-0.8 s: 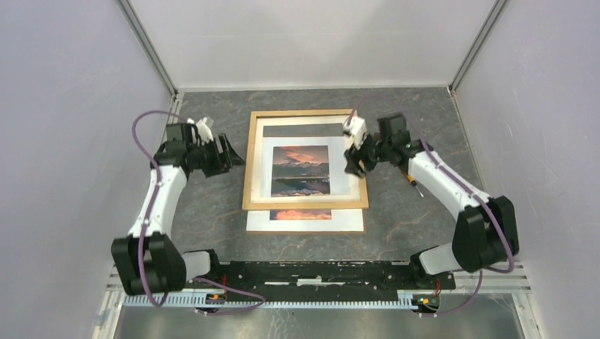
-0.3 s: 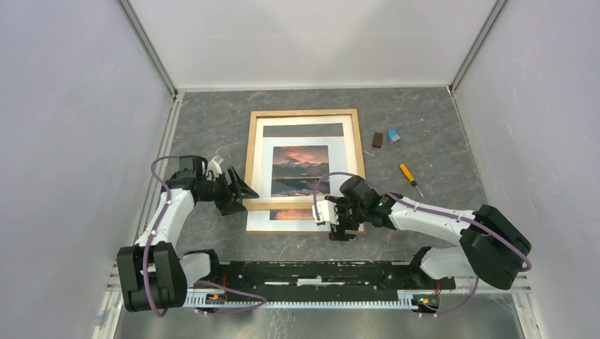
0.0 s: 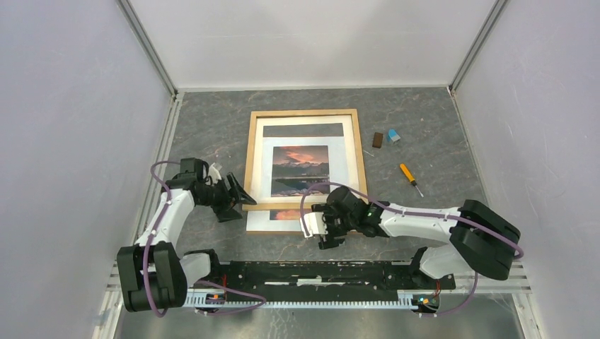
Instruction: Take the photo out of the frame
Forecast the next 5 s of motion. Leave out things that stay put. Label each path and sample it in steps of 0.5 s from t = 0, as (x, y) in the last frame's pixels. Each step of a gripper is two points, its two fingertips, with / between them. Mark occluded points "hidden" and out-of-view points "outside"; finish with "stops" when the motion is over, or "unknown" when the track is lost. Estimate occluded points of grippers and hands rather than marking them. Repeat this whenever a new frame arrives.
sunset photo with white border: (303, 182) (298, 171) (298, 170) (298, 170) (298, 170) (298, 171) (298, 173) (297, 176) (296, 180) (294, 186) (291, 181)
wooden picture frame: (304, 158) (303, 149) stops
brown backing board: (305, 184) (301, 172) stops
robot's left gripper: (242, 215)/(255, 202) (238, 219)/(250, 208) (234, 199)/(242, 192) (240, 206)/(245, 201) (246, 199)/(249, 195) (249, 201)/(250, 200) (252, 197)/(252, 197) (255, 191)/(255, 191) (254, 190)/(257, 180) (236, 165)/(245, 146) (229, 167)/(241, 148)
robot's right gripper: (324, 240)/(319, 216) (308, 222)/(306, 203) (308, 222)/(305, 205) (307, 221)/(304, 206) (305, 221)/(303, 207) (306, 221)/(302, 205) (319, 228)/(316, 209) (319, 219)/(317, 203) (318, 209)/(318, 209) (314, 207)/(314, 207) (314, 177)/(314, 177)

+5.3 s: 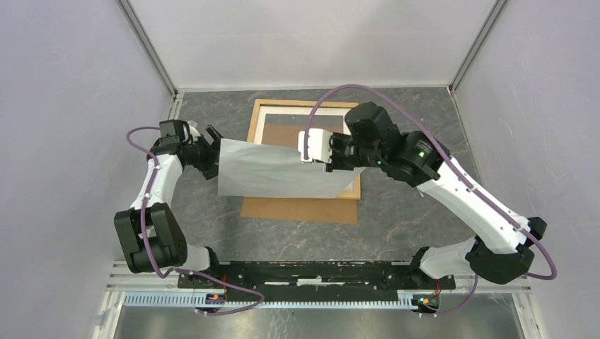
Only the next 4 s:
sunset photo with white border: (287, 170) (296, 131) (305, 92) (299, 107) (297, 127) (296, 142) (296, 150) stops
robot's left gripper: (226, 169)/(240, 151) (224, 171)/(237, 153) (216, 165)/(228, 146) (211, 162)/(224, 143) (212, 168)/(225, 148) (213, 172)/(226, 152) (213, 173)/(227, 154) (211, 169)/(227, 153) (211, 131)/(234, 129)
robot's right gripper: (321, 153)/(321, 153) (334, 102)/(334, 102) (331, 60)/(331, 60) (320, 105)/(320, 105) (310, 164)/(310, 164) (313, 170)/(313, 170) (315, 185)/(316, 177) (305, 191)/(307, 166) (332, 135)/(345, 113)

